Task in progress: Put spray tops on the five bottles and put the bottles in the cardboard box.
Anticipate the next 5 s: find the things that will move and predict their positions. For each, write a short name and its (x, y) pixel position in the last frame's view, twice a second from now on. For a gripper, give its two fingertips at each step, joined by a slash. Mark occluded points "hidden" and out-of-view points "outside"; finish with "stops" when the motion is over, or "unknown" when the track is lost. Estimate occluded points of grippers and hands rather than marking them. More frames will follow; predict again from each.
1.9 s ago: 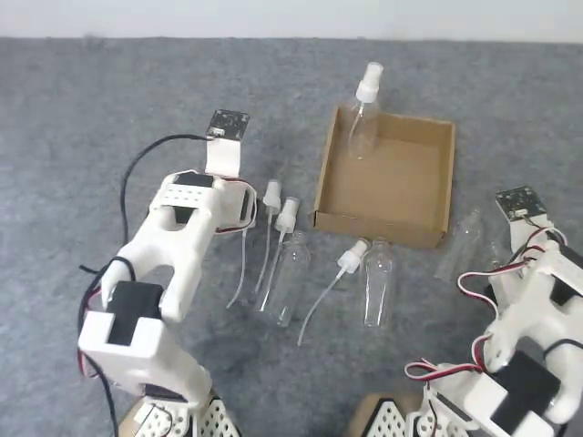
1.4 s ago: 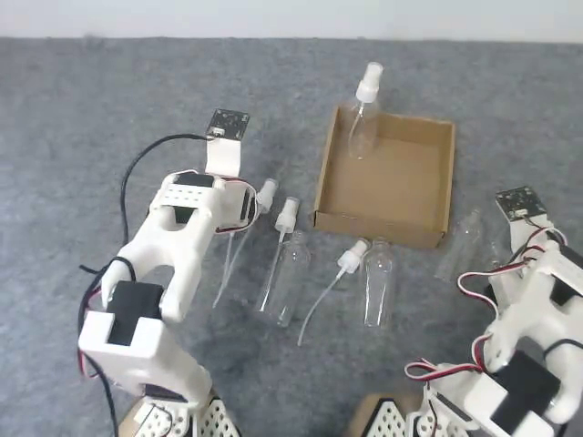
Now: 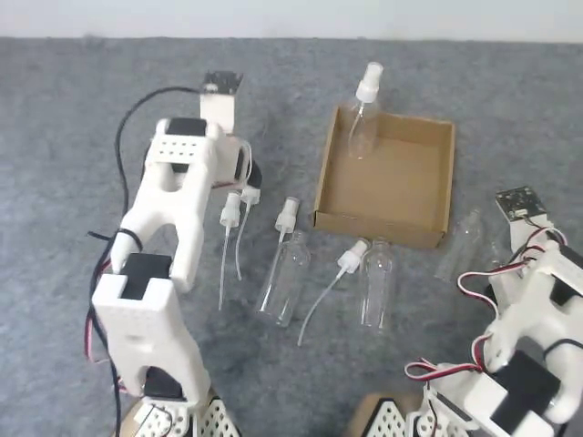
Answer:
white spray top with tube: (247, 213) (247, 212) (242, 207) (233, 190) (212, 198) hidden hidden hidden hidden hidden hidden
clear plastic bottle: (497, 279) (497, 279) (497, 279) (497, 279) (502, 280) (509, 280) hidden hidden hidden hidden hidden
left gripper: (211, 177)/(258, 180) (231, 181)/(261, 184) (239, 180)/(259, 182) (231, 163)/(252, 166) (211, 166)/(233, 169) (189, 257)/(211, 260) (192, 264)/(214, 267) (194, 268)/(216, 271) (194, 268)/(216, 271) (177, 243)/(200, 245) (135, 181)/(161, 180)
right gripper: (486, 290)/(516, 280) (486, 290)/(516, 280) (486, 290)/(516, 280) (486, 290)/(516, 280) (489, 290)/(519, 281) (493, 289)/(525, 283) (499, 275)/(530, 272) (502, 268)/(533, 267) (500, 272)/(530, 274) (460, 261)/(490, 259) (363, 228)/(394, 211)

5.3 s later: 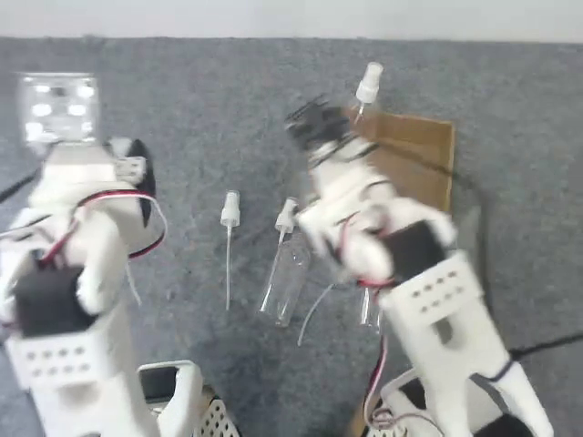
white spray top with tube: (113, 211) (136, 185) (159, 158) (188, 156) (212, 181) (220, 198) (221, 203) (226, 212) (230, 218) (233, 215) (238, 212)
clear plastic bottle: (323, 205) (292, 231) (260, 258) (248, 268) (249, 267) (250, 263) (250, 260) (253, 257) (255, 255) (256, 253) (258, 251)
left gripper: (109, 144)/(138, 140) (121, 126)/(149, 120) (132, 109)/(160, 99) (162, 114)/(189, 106) (192, 147)/(217, 141) (203, 166)/(228, 163) (204, 172)/(229, 170) (209, 181)/(235, 182) (213, 185)/(239, 188) (205, 180)/(235, 182) (192, 172)/(228, 174)
right gripper: (305, 208)/(337, 182) (269, 235)/(298, 204) (232, 262)/(258, 227) (218, 273)/(242, 235) (218, 275)/(241, 237) (217, 271)/(242, 234) (217, 267)/(243, 231) (222, 268)/(247, 228) (225, 267)/(248, 226) (226, 261)/(250, 222) (227, 251)/(254, 216)

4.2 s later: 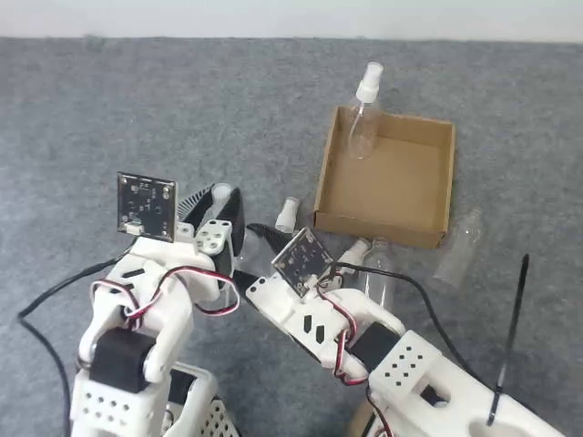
white spray top with tube: (230, 218) (235, 214) (240, 210) (244, 208) (245, 210) (246, 217) (245, 203) (247, 160) (276, 128) (346, 110) (404, 97)
clear plastic bottle: (255, 255) (257, 252) (259, 250) (261, 248) (260, 249) (259, 254) (260, 241) (261, 200) (287, 168) (347, 147) (397, 132)
left gripper: (213, 185)/(239, 188) (200, 177)/(232, 179) (186, 169)/(226, 170) (176, 157)/(220, 157) (184, 137)/(225, 140) (193, 157)/(233, 160) (157, 180)/(202, 182) (199, 201)/(249, 220) (222, 213)/(277, 240) (218, 210)/(275, 233) (215, 209)/(273, 228)
right gripper: (225, 267)/(248, 226) (226, 257)/(251, 220) (227, 247)/(255, 214) (228, 239)/(258, 209) (228, 241)/(258, 211) (229, 246)/(260, 214) (229, 232)/(261, 201) (229, 193)/(265, 165) (253, 159)/(294, 135) (314, 130)/(361, 116) (366, 108)/(416, 101)

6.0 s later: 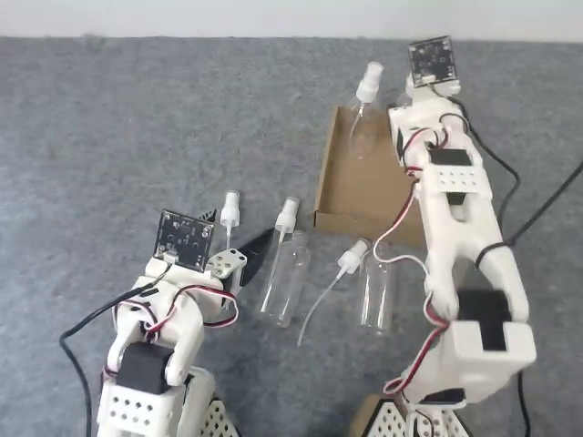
white spray top with tube: (415, 106) (430, 106) (428, 107) (426, 109) hidden hidden hidden hidden hidden hidden hidden
clear plastic bottle: (411, 137) (423, 137) (421, 137) (419, 137) hidden hidden hidden hidden hidden hidden hidden
right gripper: (392, 111)/(435, 107) (405, 104)/(448, 106) (404, 104)/(446, 106) (402, 106)/(445, 108) (406, 106)/(449, 109) (411, 106)/(454, 109) (412, 106)/(455, 109) (412, 106)/(456, 109) (412, 106)/(474, 106) (413, 107)/(475, 107) (421, 80)/(487, 79)

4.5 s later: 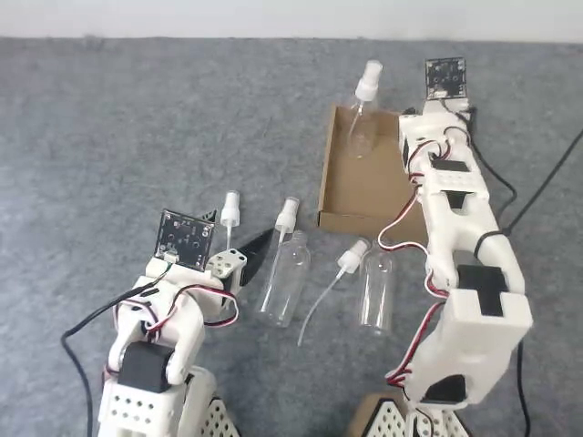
clear plastic bottle: (458, 249) (458, 249) (458, 249) (458, 249) (458, 249) (459, 249) (470, 253) (495, 266) (521, 282) (532, 291) (532, 291)
left gripper: (216, 210)/(273, 229) (216, 210)/(273, 229) (216, 210)/(273, 229) (216, 210)/(273, 229) (216, 210)/(273, 229) (216, 210)/(273, 229) (211, 209)/(268, 226) (188, 201)/(243, 212) (180, 192)/(236, 200) (189, 196)/(242, 202) (208, 204)/(246, 207)
right gripper: (413, 107)/(475, 107) (421, 80)/(487, 79) (436, 121)/(499, 123) (451, 161)/(510, 166) (466, 202)/(521, 209) (453, 232)/(500, 241) (451, 254)/(491, 263) (474, 274)/(510, 283) (501, 298)/(532, 296) (515, 306)/(545, 294) (517, 304)/(547, 291)

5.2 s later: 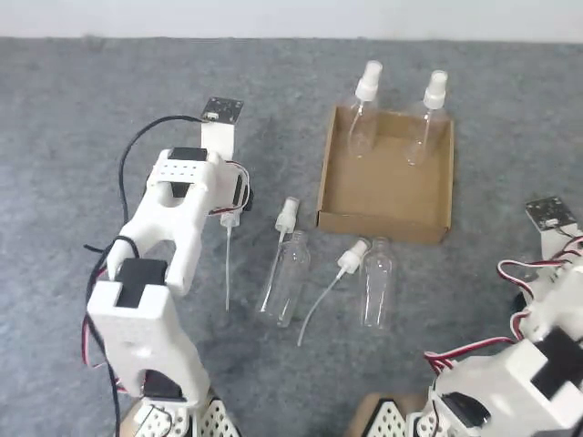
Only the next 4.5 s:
white spray top with tube: (230, 232) (209, 242) (191, 286) hidden hidden hidden hidden (111, 213) (98, 178) (98, 171)
clear plastic bottle: (532, 291) (532, 291) hidden hidden hidden hidden hidden (330, 196) (274, 237) (271, 239)
left gripper: (217, 206)/(248, 208) (207, 212)/(228, 216) (189, 255)/(210, 259) (189, 259)/(211, 263) (189, 263)/(211, 267) (189, 263)/(211, 267) (184, 239)/(208, 242) (109, 144)/(138, 142) (78, 141)/(114, 135) (78, 134)/(116, 128)
right gripper: (517, 304)/(547, 291) (517, 304)/(547, 291) (516, 299)/(547, 291) (509, 283)/(539, 280) (503, 272)/(533, 272) (501, 280)/(531, 278) (498, 246)/(529, 246) (310, 202)/(343, 178) (247, 241)/(276, 208) (243, 243)/(273, 211)

